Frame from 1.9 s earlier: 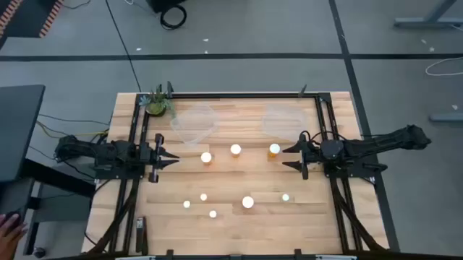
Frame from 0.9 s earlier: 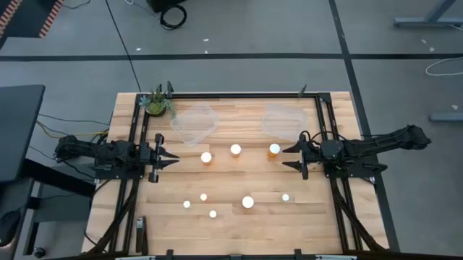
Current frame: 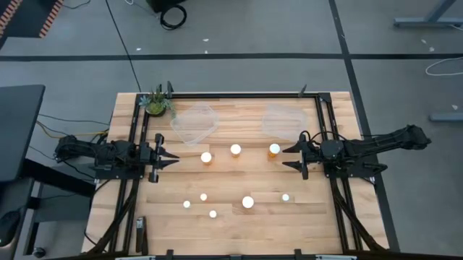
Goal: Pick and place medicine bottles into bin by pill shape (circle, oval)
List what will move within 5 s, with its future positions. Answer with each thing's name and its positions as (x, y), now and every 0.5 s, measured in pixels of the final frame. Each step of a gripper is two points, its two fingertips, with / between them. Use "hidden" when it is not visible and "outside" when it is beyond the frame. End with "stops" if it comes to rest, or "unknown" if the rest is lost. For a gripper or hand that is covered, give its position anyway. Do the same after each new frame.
robot's right gripper: (282, 162)/(282, 151) (282, 162)/(282, 151) (282, 162)/(282, 151) (282, 161)/(282, 150) (282, 163)/(282, 154) (278, 158)/(281, 148) (265, 147)/(270, 137) (262, 153)/(268, 144) (263, 152)/(270, 144) (265, 150)/(273, 142) (259, 148)/(266, 139)

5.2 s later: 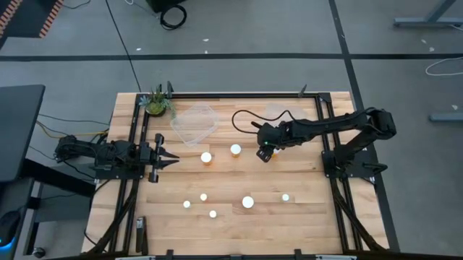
robot's right gripper: (263, 147)/(270, 138) (265, 147)/(273, 137) (265, 152)/(273, 141) (266, 153)/(274, 142) (270, 155)/(278, 145) (271, 155)/(277, 147) (269, 153)/(275, 146) (269, 148)/(276, 141) (271, 137)/(277, 130) (275, 131)/(282, 124) (279, 126)/(286, 119)

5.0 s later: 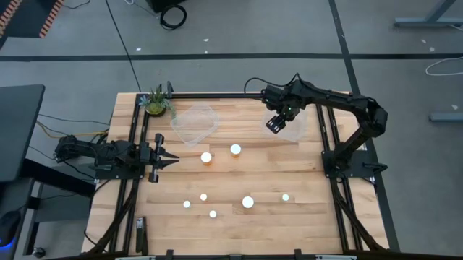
robot's right gripper: (279, 126)/(286, 119) (282, 123)/(289, 117) (282, 119)/(289, 114) (280, 119)/(287, 114) (279, 120)/(286, 116) (282, 119)/(290, 116) (283, 119)/(291, 116) (282, 120)/(291, 116) (283, 119)/(292, 115) (284, 118)/(293, 114) (286, 118)/(296, 114)

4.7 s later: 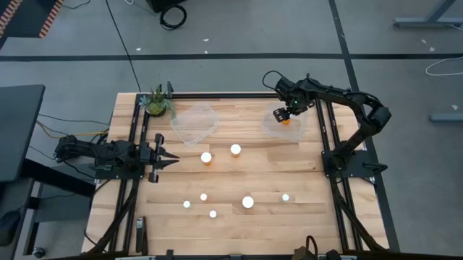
robot's right gripper: (285, 118)/(294, 114) (287, 118)/(297, 114) (282, 117)/(291, 112) (272, 128)/(280, 121) (259, 133)/(266, 125) (248, 136)/(255, 126) (239, 138)/(244, 127) (233, 146)/(237, 135) (224, 153)/(227, 142) (223, 156)/(226, 144) (224, 158)/(226, 146)

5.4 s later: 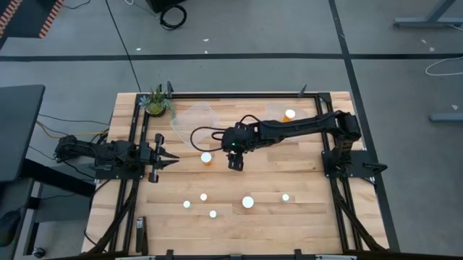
orange pill bottle with white cap: hidden (236, 151) (235, 151) (235, 151) (236, 149) (239, 144) (242, 139) (247, 134) (255, 129) (265, 121) (270, 117)
robot's right gripper: (228, 156)/(230, 144) (231, 153)/(234, 138) (231, 154)/(234, 140) (232, 157)/(234, 143) (235, 155)/(237, 144) (237, 153)/(239, 144) (239, 146)/(242, 137) (242, 139)/(246, 129) (254, 131)/(259, 122) (264, 127)/(269, 118) (268, 124)/(274, 116)

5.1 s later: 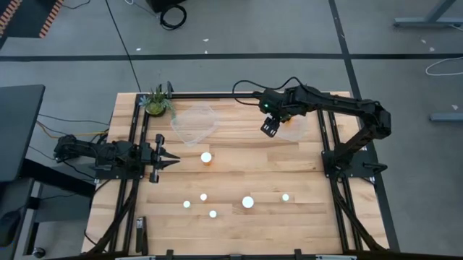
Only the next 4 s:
orange pill bottle with white cap: (271, 116) (277, 111) (282, 116) (288, 123) (295, 125) hidden hidden hidden hidden
robot's right gripper: (269, 124)/(276, 115) (276, 119)/(284, 111) (279, 121)/(286, 114) (284, 127)/(291, 120) (285, 128)/(292, 121) (289, 129)/(296, 123) (287, 130)/(294, 124) (288, 132)/(296, 126) (289, 133)/(297, 126)

